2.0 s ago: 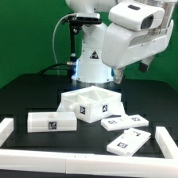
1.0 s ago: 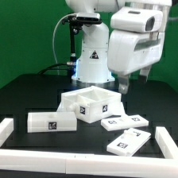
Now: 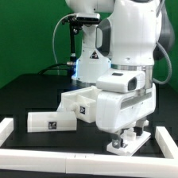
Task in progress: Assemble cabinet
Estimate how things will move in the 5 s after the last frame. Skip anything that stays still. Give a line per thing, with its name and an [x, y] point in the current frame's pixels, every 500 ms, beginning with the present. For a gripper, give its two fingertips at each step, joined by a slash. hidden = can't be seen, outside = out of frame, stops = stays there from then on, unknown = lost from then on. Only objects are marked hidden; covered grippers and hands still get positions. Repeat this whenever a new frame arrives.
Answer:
white cabinet door with handle: [129, 142] [128, 143] [125, 141] [133, 120] [153, 101] [162, 102] [165, 116] [167, 121] stops
gripper: [117, 147]/[134, 136] [120, 146]/[134, 137] [127, 140]/[128, 139] [145, 98]/[146, 98] [155, 97]/[156, 96] [168, 96]/[169, 96] [170, 113]/[170, 112] [166, 116]/[165, 113] [149, 101]/[152, 95] [118, 110]/[133, 105] [107, 116]/[126, 110]

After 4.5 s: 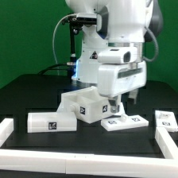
white cabinet door with handle: [125, 122] [125, 122] [125, 122] [131, 118] [136, 114] [139, 114] [139, 120] stops
gripper: [118, 110]/[133, 105] [107, 116]/[126, 110] [114, 125]/[134, 119] [122, 123]/[127, 121] [142, 112]/[143, 111] [146, 112]/[147, 112] [145, 117]/[146, 116] [140, 94]/[146, 89] [135, 92]/[144, 86] [115, 90]/[128, 85] [104, 94]/[120, 89]

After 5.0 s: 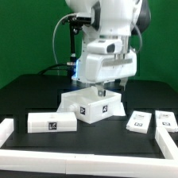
white open cabinet body: [91, 104] [93, 108] [90, 109] [89, 108] [97, 94] [95, 97] [89, 101] [98, 113] [110, 117] [136, 128] [135, 131]
white cabinet top block: [52, 122] [54, 123] [54, 123] [50, 126] stops
gripper: [104, 94]/[120, 89] [101, 105]/[118, 101] [107, 103]/[112, 102] [109, 103]/[111, 103] [119, 90]/[122, 90] [116, 95]/[120, 94] [112, 99]/[115, 98] [115, 113]/[119, 113] [114, 113]/[117, 114] [126, 129]/[127, 130] [121, 140]/[122, 142]

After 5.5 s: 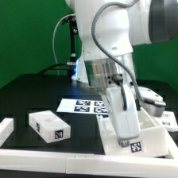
white open cabinet body: [133, 133] [140, 140] stops
gripper: [121, 142]/[122, 144] [131, 150]/[131, 153] [130, 148]/[132, 154] [131, 107]/[138, 118] [138, 100]/[143, 112] [146, 97]/[150, 111] [149, 95]/[148, 111] [149, 98]/[148, 113] [144, 104]/[139, 115] [143, 105]/[138, 116] [143, 112]/[139, 124]

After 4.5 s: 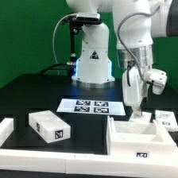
white cabinet door with handle: [139, 121] [139, 122] [139, 122] [140, 111] [140, 107] [139, 107] [139, 107] [140, 107] [144, 109] [141, 109] [133, 109]
gripper: [143, 105]/[138, 116] [143, 112]/[139, 124] [142, 116]/[141, 120] [140, 108]/[140, 109] [141, 103]/[142, 103] [137, 102]/[139, 102] [137, 102]/[139, 102] [136, 103]/[138, 102] [144, 104]/[144, 103] [141, 104]/[141, 103] [129, 105]/[129, 104]

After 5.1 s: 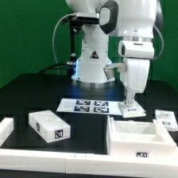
white cabinet door with handle: [132, 109] [139, 108] [141, 108] [136, 108] [139, 110] [141, 112] [141, 115] [142, 118] [142, 119] [147, 131] [147, 131]
gripper: [129, 105]/[128, 104] [139, 103]/[139, 102] [136, 103]/[136, 102] [134, 104]/[133, 103] [139, 105]/[138, 104] [138, 107]/[138, 106] [141, 110]/[140, 109] [140, 113]/[140, 112] [141, 115]/[140, 114] [145, 127]/[145, 126] [145, 127]/[145, 125]

